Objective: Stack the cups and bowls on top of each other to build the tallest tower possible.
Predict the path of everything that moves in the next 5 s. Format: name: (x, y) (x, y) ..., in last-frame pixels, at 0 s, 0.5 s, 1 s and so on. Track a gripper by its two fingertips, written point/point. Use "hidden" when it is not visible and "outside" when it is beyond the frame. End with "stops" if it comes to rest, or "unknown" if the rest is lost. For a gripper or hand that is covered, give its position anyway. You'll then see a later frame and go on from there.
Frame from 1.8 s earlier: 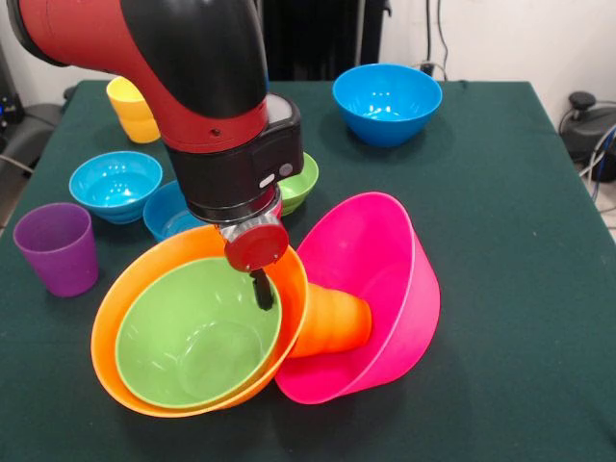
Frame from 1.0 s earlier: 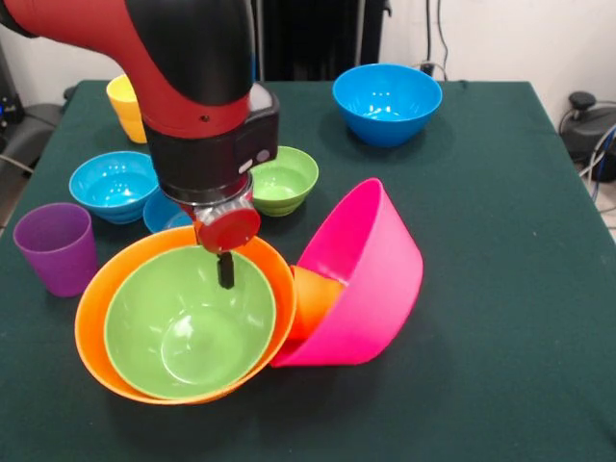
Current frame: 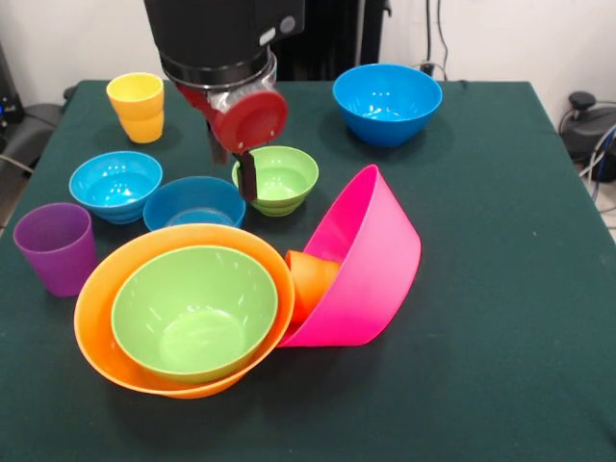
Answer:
large green bowl: (194, 314) (194, 314) (194, 314) (194, 314) (194, 314) (198, 304) (205, 292) (225, 284) (239, 286) (259, 286) (295, 290)
large orange bowl: (184, 311) (184, 311) (184, 311) (184, 311) (184, 311) (189, 298) (197, 284) (212, 281) (222, 286) (241, 289) (275, 295)
large pink bowl: (350, 259) (349, 261) (349, 261) (349, 261) (349, 261) (349, 258) (351, 257) (364, 264) (374, 261) (395, 263) (429, 262)
orange cup: (318, 288) (318, 290) (318, 290) (318, 290) (318, 290) (318, 288) (321, 286) (337, 286) (347, 288) (367, 288) (399, 288)
gripper: (242, 198)/(221, 171) (230, 207)/(210, 180) (214, 232)/(196, 205) (219, 233)/(203, 207) (217, 260)/(205, 235) (209, 289)/(201, 265) (247, 280)/(237, 258) (281, 270)/(267, 249) (291, 269)/(276, 248) (311, 268)/(294, 248) (344, 268)/(323, 247)

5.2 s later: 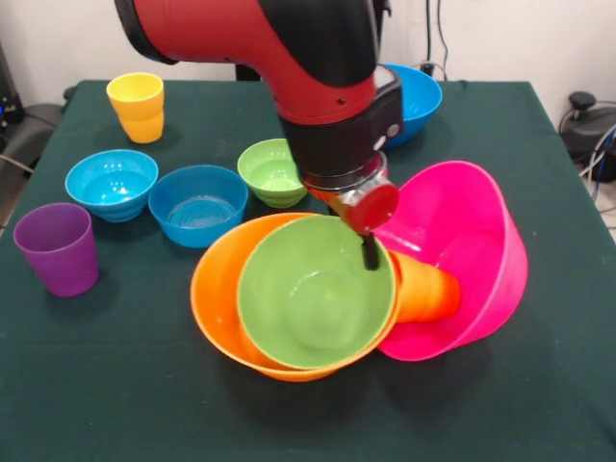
large green bowl: (317, 293) (319, 311) (285, 315) (277, 303) (285, 304) (297, 306) (300, 307) (301, 308) (301, 313) (280, 329) (298, 327)
large orange bowl: (296, 297) (312, 313) (283, 305) (270, 294) (275, 295) (286, 298) (290, 298) (290, 299) (296, 306) (296, 328) (297, 330)
large pink bowl: (447, 261) (463, 259) (512, 255) (517, 255) stops
orange cup: (417, 288) (432, 290) (518, 263) (526, 263) stops
gripper: (366, 267)/(344, 245) (374, 274)/(350, 251) (247, 321)/(232, 296) (221, 324)/(207, 298) (231, 323)/(216, 297) (245, 323)/(229, 298) (248, 323)/(231, 297) (249, 317)/(232, 294) (234, 302)/(232, 299) (225, 292)/(225, 292) (252, 276)/(252, 276)

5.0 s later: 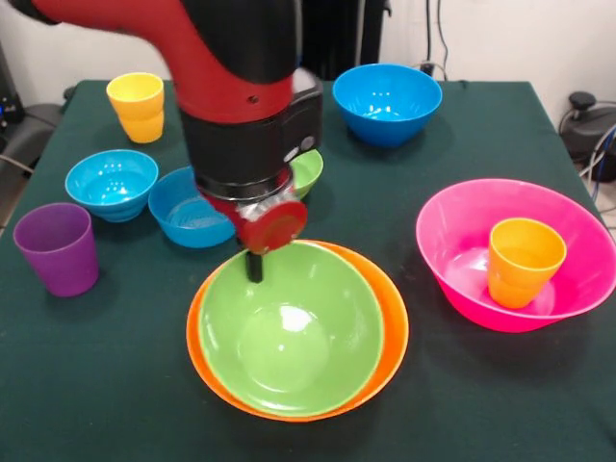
large green bowl: (291, 328) (360, 313) (408, 296) (425, 288) (417, 287) (467, 278) (505, 279) (485, 292) (465, 285) (468, 274) (475, 239)
large orange bowl: (296, 330) (303, 333) (322, 342) (307, 348) (307, 350) (306, 357) stops
large pink bowl: (517, 255) (517, 255) (517, 255) (519, 255) (517, 255) (518, 254) (521, 255) (532, 257) stops
orange cup: (526, 263) (526, 263) (526, 263) (526, 263) (526, 263) (528, 262) hidden (540, 265) stops
gripper: (247, 277)/(247, 277) (318, 257)/(318, 257) (367, 242)/(367, 242) (373, 239)/(373, 239) (366, 237)/(366, 237) (439, 224)/(439, 224) (480, 230)/(480, 230) (451, 245)/(451, 245) (432, 239)/(432, 239) (427, 225)/(427, 225) (434, 188)/(434, 188)

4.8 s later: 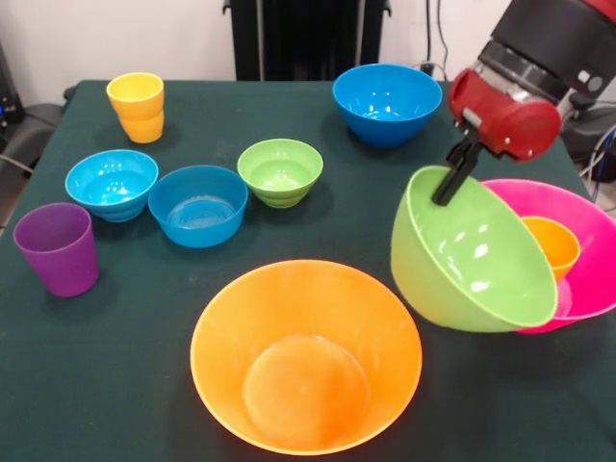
large green bowl: (474, 249) (479, 216) (522, 201) (595, 242) (472, 299) (491, 283) (558, 261) (614, 230) (614, 198) (598, 184) (541, 195)
gripper: (434, 199)/(434, 199) (428, 156)/(428, 156) (462, 143)/(462, 143) (593, 190)/(593, 190) (441, 261)/(441, 261) (429, 251)/(429, 251) (587, 223)/(587, 223) outside outside (589, 153)/(589, 153) (532, 150)/(532, 150)

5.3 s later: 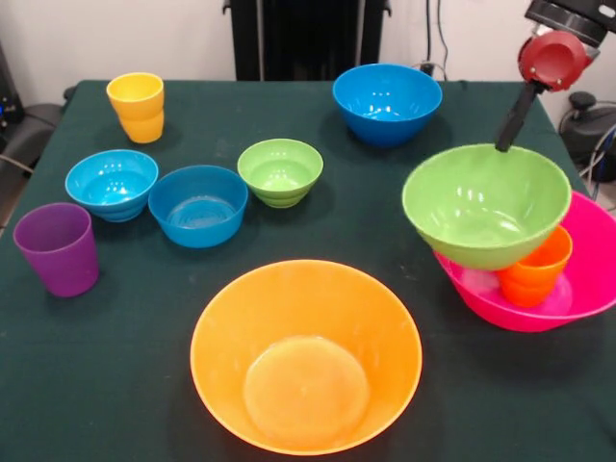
large orange bowl: (306, 357) (306, 357) (306, 357) (306, 357) (306, 357) (306, 357) (306, 357) (306, 357) (306, 357) (306, 357) (324, 368)
gripper: (506, 147)/(506, 145) (497, 136)/(497, 131) (498, 122)/(498, 121) (444, 137)/(445, 138) (280, 164)/(286, 168) (242, 184)/(249, 184) (307, 191)/(307, 190) (309, 189)/(309, 189) (270, 215)/(272, 211) (172, 269)/(184, 255) (195, 288)/(204, 264)

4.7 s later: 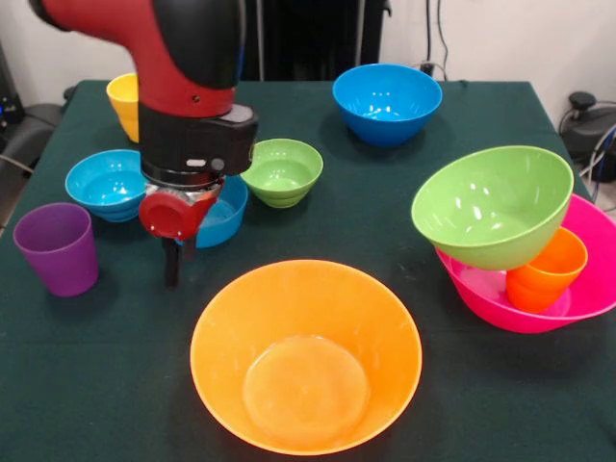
large orange bowl: (306, 357) (337, 376) (377, 404) (400, 424) (405, 432) stops
gripper: (170, 282)/(183, 262) (233, 302)/(238, 278) (279, 315)/(280, 290) (308, 326)/(306, 301) (316, 314)/(312, 289) (254, 236)/(253, 210) (235, 201)/(233, 173) (255, 164)/(249, 133) (228, 151)/(224, 119) (233, 176)/(228, 142) (281, 203)/(271, 168)

